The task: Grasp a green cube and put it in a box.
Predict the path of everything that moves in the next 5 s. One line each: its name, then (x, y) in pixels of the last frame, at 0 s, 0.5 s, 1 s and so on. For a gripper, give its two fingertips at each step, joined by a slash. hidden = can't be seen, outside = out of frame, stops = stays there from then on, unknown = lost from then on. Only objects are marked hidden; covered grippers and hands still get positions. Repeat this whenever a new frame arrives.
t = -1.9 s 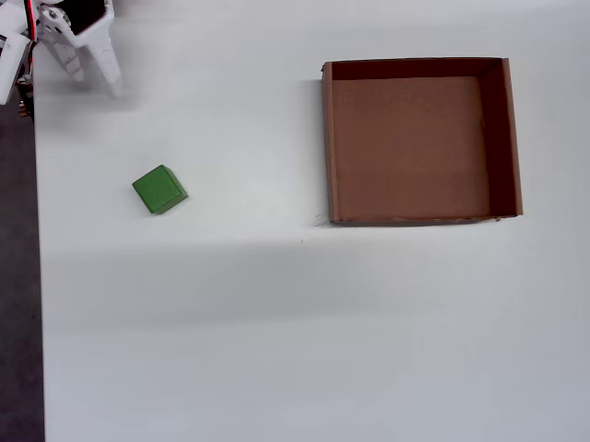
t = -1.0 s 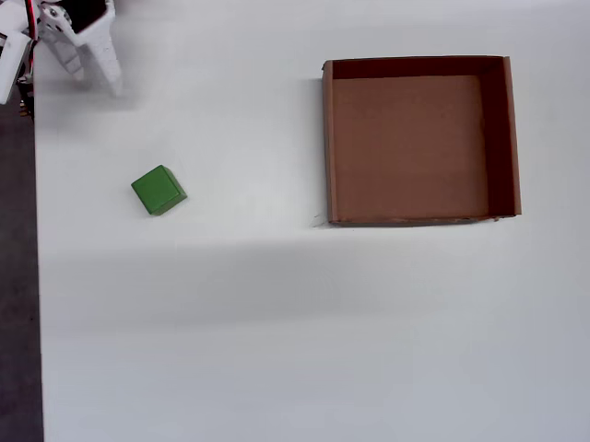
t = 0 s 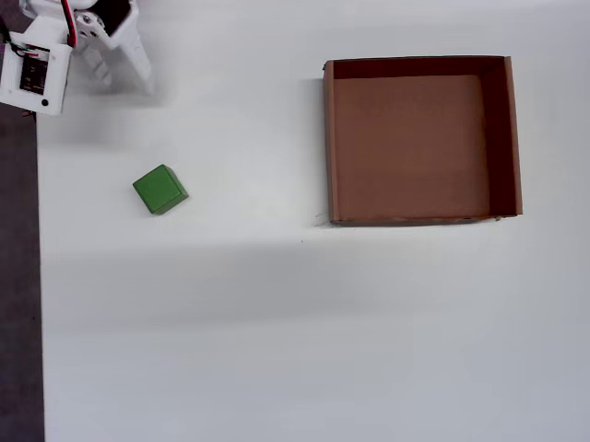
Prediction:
gripper: (107, 97)/(121, 105) (115, 127)/(132, 131) (119, 152)/(138, 155) (120, 152)/(152, 157) (126, 163)/(159, 164) (103, 175)/(136, 174) (105, 218)/(138, 215) (128, 225)/(161, 219) (136, 233)/(168, 227) (145, 229)/(176, 222) (149, 227)/(179, 219)

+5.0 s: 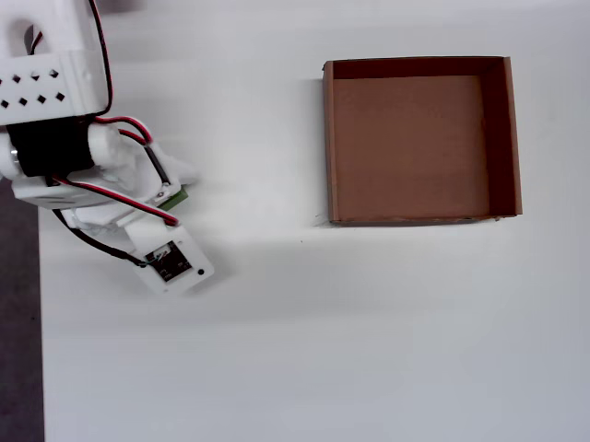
green cube: (159, 190) (159, 190) (159, 190) (163, 183) (176, 165) (226, 129) (303, 112) (365, 103) (381, 86) hidden hidden
gripper: (149, 227)/(179, 219) (149, 219)/(169, 214) (150, 220)/(164, 217) (151, 218)/(163, 215) (159, 193)/(171, 190) (211, 155)/(224, 151) (294, 123)/(306, 116) (349, 125)/(361, 118) (372, 109)/(382, 101) (377, 104)/(387, 97) (365, 112)/(374, 105)

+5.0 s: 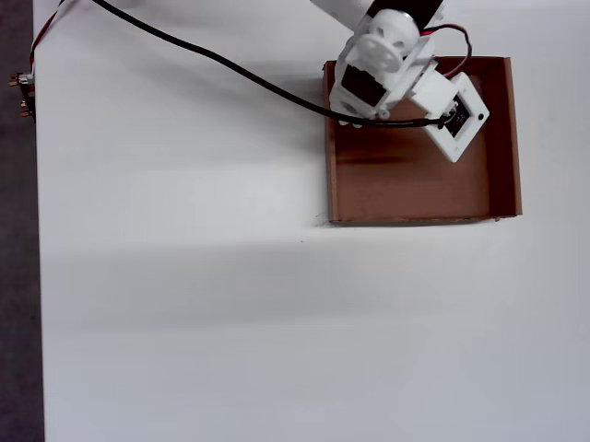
gripper: (365, 112)/(374, 105) (363, 120)/(372, 113) (359, 124)/(374, 113) (292, 124)/(312, 115) (110, 100)/(130, 103) (79, 81)/(94, 89) (78, 72)/(93, 81) stops

